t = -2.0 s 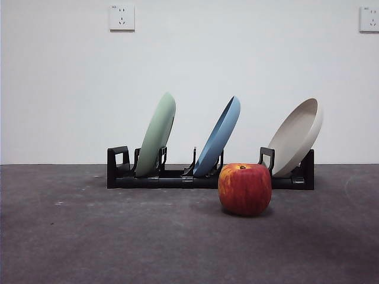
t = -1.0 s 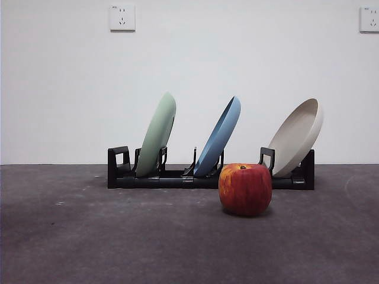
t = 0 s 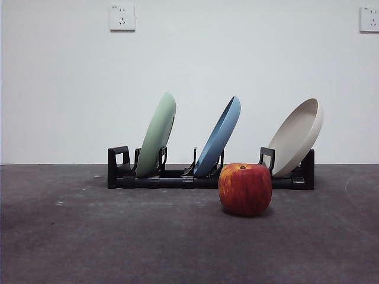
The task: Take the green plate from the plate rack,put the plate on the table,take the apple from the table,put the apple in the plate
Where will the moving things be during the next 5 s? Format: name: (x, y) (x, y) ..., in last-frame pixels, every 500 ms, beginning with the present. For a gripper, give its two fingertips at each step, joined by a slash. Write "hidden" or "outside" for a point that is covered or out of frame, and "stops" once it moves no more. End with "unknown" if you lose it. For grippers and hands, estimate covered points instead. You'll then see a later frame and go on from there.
green plate: (156, 135) (156, 135) (156, 135) (156, 135) (156, 135) (156, 135) (156, 134) (155, 129) (143, 78) (114, 57) (107, 100)
left gripper: outside outside (57, 13)/(85, 1) (125, 53)/(157, 33) (150, 98)/(183, 86) (155, 118)/(182, 112) (161, 114)/(175, 113) (159, 107)/(170, 108) (147, 51)/(157, 54) (124, 28)/(132, 32) (121, 85)/(126, 91)

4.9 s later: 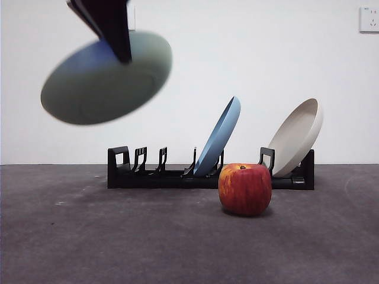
green plate: (107, 78) (110, 148) (120, 183) (128, 203) (130, 206) stops
red apple: (245, 189) (245, 189) (245, 189) (245, 189) (245, 189) (245, 189) (245, 189) (245, 189) (245, 189) (246, 188) (200, 117)
left gripper: (121, 58)/(127, 64) (122, 142)/(125, 150) (126, 184)/(128, 196) (136, 210)/(140, 227) (138, 214)/(143, 237) (138, 157)/(141, 178) outside outside outside outside outside
right gripper: outside outside outside outside outside outside (314, 9)/(355, 67) (250, 97)/(295, 119) (223, 179)/(273, 183) (225, 195)/(268, 193) (180, 121)/(220, 126)

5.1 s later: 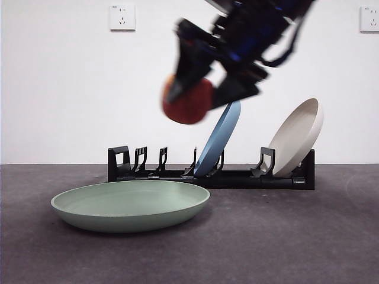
red apple: (188, 98) (148, 179) (147, 187) stops
right gripper: (168, 101)/(208, 109) (127, 187)/(170, 184) (127, 197)/(171, 191) (167, 147)/(217, 148) (278, 0)/(317, 20) outside outside outside outside outside outside

